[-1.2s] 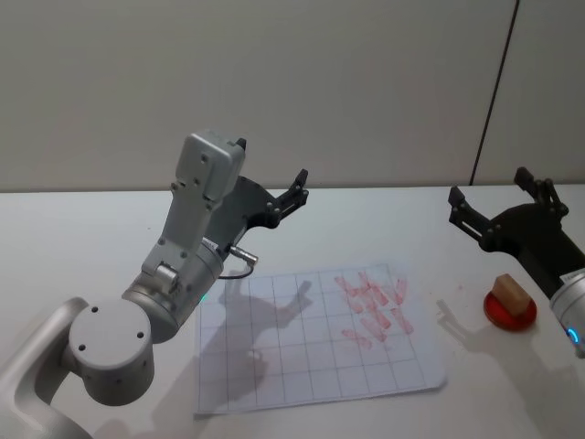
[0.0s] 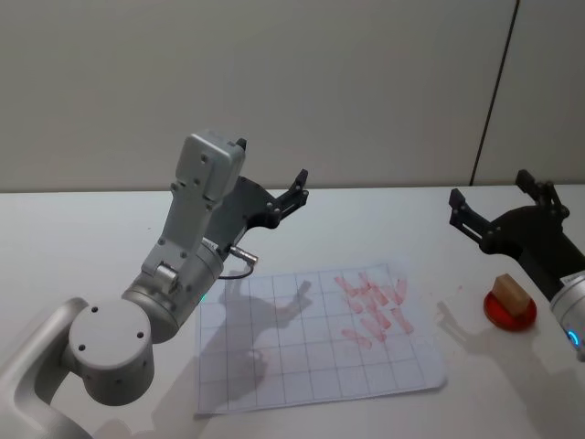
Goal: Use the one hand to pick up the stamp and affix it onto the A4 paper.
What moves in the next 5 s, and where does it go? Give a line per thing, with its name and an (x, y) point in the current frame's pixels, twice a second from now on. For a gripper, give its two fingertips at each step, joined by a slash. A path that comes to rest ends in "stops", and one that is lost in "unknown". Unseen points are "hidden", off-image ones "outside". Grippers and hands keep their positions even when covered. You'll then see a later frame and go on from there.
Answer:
wooden stamp: (511, 294) (511, 294) (511, 294) (511, 294) (511, 294) (507, 294) (501, 294) (496, 285) (477, 246) (436, 251) (400, 283)
round red ink pad: (510, 309) (510, 309) (510, 309) (510, 309) (510, 309) (506, 308) (500, 307) (495, 305) (494, 304) hidden hidden
robot's right gripper: (450, 199)/(511, 179) (470, 209)/(530, 190) (486, 236)/(542, 219) (483, 271)/(535, 253) (493, 287)/(530, 274) (507, 295)/(521, 290) (497, 298)/(509, 294) (492, 290)/(504, 286) (483, 240)/(495, 234) (426, 250)/(437, 243) (399, 287)/(408, 279)

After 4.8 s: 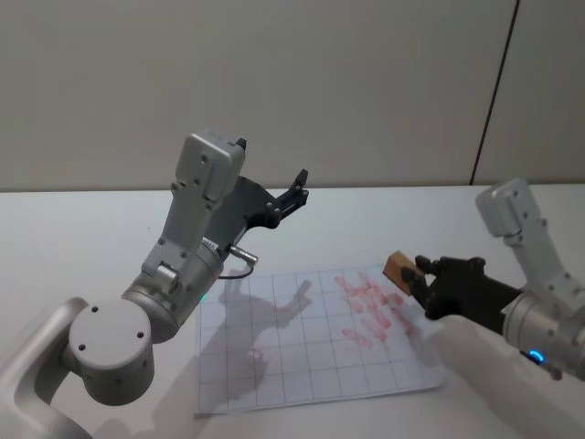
wooden stamp: (403, 273) (394, 303) (389, 320) (392, 322) (416, 277) (440, 233) (465, 194) (508, 233) (519, 275) (506, 283) (500, 286)
robot's right gripper: (404, 275)/(414, 268) (393, 306)/(402, 298) (389, 327)/(398, 319) (389, 341)/(398, 333) (387, 330)/(396, 322) (407, 240)/(418, 233) (461, 203)/(474, 198) (501, 242)/(514, 239) (512, 284)/(524, 282) (498, 290)/(510, 288) (476, 287)/(509, 279)

